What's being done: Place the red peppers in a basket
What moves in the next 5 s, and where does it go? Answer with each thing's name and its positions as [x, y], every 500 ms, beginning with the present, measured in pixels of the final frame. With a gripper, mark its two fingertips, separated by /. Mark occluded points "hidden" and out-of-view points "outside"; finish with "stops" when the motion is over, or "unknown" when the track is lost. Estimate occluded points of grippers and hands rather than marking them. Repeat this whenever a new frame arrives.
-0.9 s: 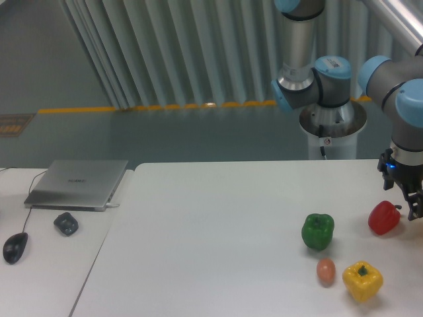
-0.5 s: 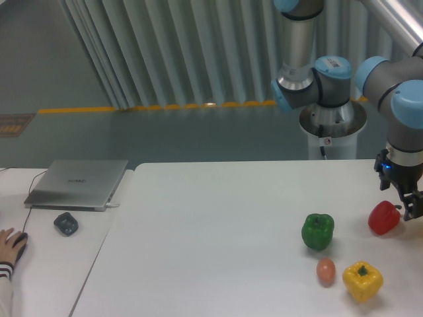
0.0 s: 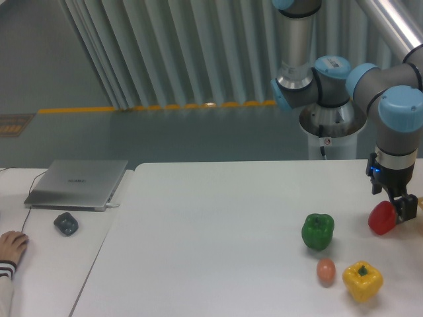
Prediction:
red bell pepper: [384, 218] [384, 218] [384, 218] [384, 218] [384, 218] [384, 218] [386, 218] [393, 214] [415, 206] hidden hidden
gripper: [399, 220]/[377, 193] [394, 222]/[370, 196] [395, 221]/[370, 197] [397, 225]/[373, 200] [395, 230]/[372, 204] [392, 229]/[370, 203] [392, 226]/[377, 208] [394, 215]/[388, 208] [421, 204]/[414, 196] outside outside

